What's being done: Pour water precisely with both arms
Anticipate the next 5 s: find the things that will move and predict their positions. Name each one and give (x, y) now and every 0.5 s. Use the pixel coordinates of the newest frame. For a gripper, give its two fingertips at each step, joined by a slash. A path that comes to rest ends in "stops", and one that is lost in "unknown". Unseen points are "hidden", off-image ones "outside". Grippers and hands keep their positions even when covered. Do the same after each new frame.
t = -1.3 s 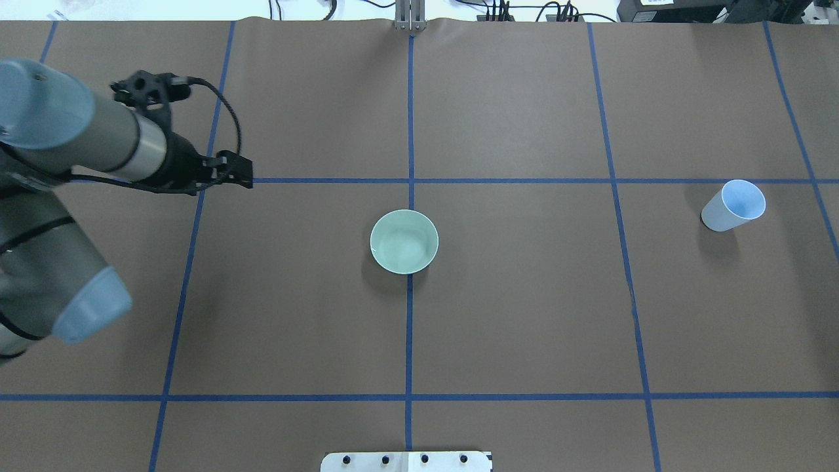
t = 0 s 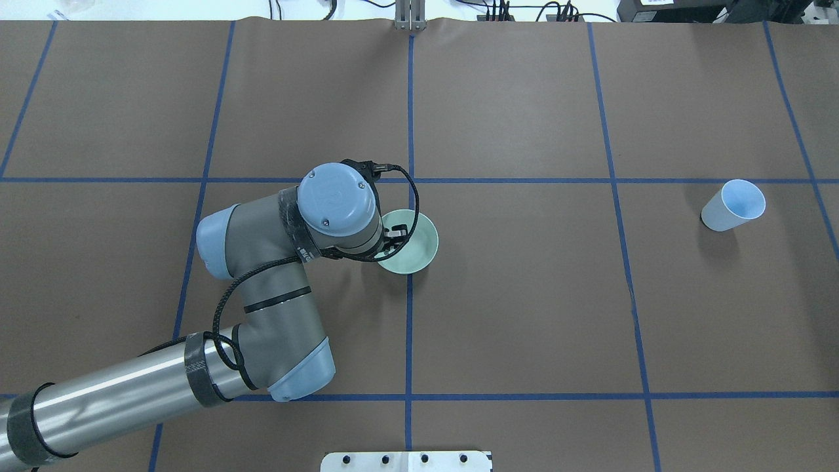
pale green bowl: (405, 243) (406, 249) (398, 229) (282, 218) (157, 219) (105, 231) (98, 236) stops
robot's left gripper: (356, 255)/(391, 249) (378, 260)/(381, 259) (367, 232)/(368, 232) (257, 212)/(258, 212) (130, 206)/(131, 207) (87, 218)/(88, 219) (80, 222)/(83, 224) (16, 178)/(48, 195) outside outside outside

